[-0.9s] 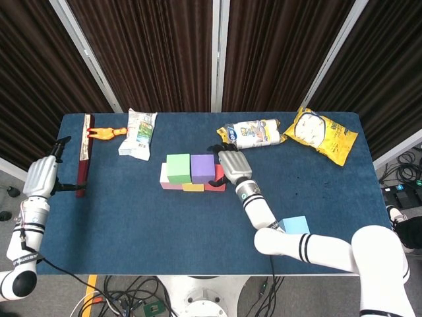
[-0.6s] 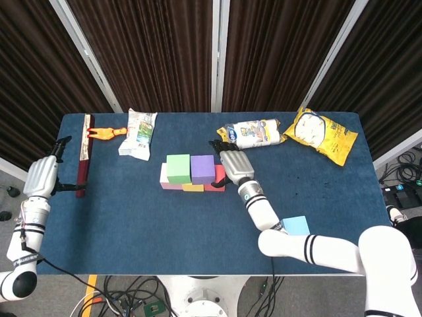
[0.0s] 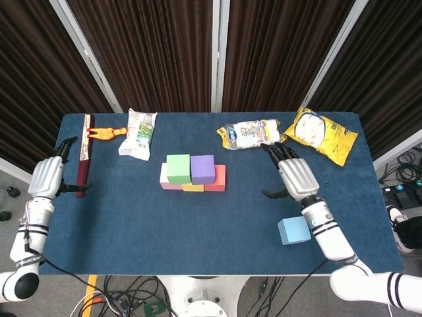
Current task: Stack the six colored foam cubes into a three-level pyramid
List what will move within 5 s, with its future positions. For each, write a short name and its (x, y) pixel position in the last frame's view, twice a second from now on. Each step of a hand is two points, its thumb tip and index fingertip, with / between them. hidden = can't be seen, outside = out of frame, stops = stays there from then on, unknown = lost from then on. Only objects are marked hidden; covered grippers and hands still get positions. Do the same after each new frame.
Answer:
light blue foam cube: (294, 230) (294, 230) (294, 230) (292, 228) (266, 195) (223, 164) (202, 159) (195, 157) (190, 158) stops
left robot hand: (91, 186)/(77, 137) (98, 189)/(87, 141) (100, 189)/(89, 141) (101, 188)/(91, 140) (104, 189)/(93, 141) (109, 191)/(100, 143) (111, 190)/(103, 143) (110, 190)/(103, 143) (108, 192)/(101, 144) stops
right robot hand: (262, 192)/(261, 145) (277, 229)/(270, 185) (293, 241)/(282, 199) (298, 245)/(283, 211) (271, 211)/(258, 179) (227, 178)/(215, 146) (203, 170)/(192, 140) (195, 167)/(185, 138) (189, 168)/(180, 138) (187, 169)/(179, 139) (188, 168)/(177, 127)

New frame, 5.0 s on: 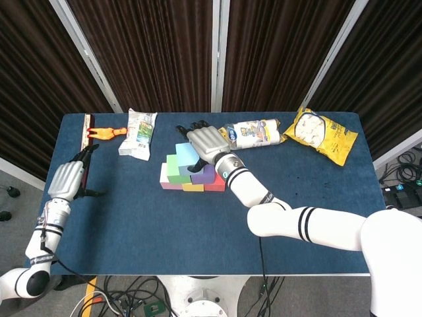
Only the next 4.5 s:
left robot hand: (106, 193)/(99, 145) (111, 193)/(105, 147) (130, 195)/(126, 150) (150, 195)/(149, 154) (167, 196)/(167, 157) (172, 196)/(168, 159) (172, 196)/(168, 160) (173, 197)/(168, 160) (158, 192)/(156, 153) (88, 196)/(69, 157)
right robot hand: (188, 168)/(177, 127) (191, 168)/(178, 124) (232, 170)/(225, 122) (260, 176)/(257, 126) (273, 181)/(271, 133) (273, 181)/(273, 133) (274, 181)/(274, 133) (276, 182)/(276, 134) (284, 180)/(286, 132) (320, 194)/(329, 149)

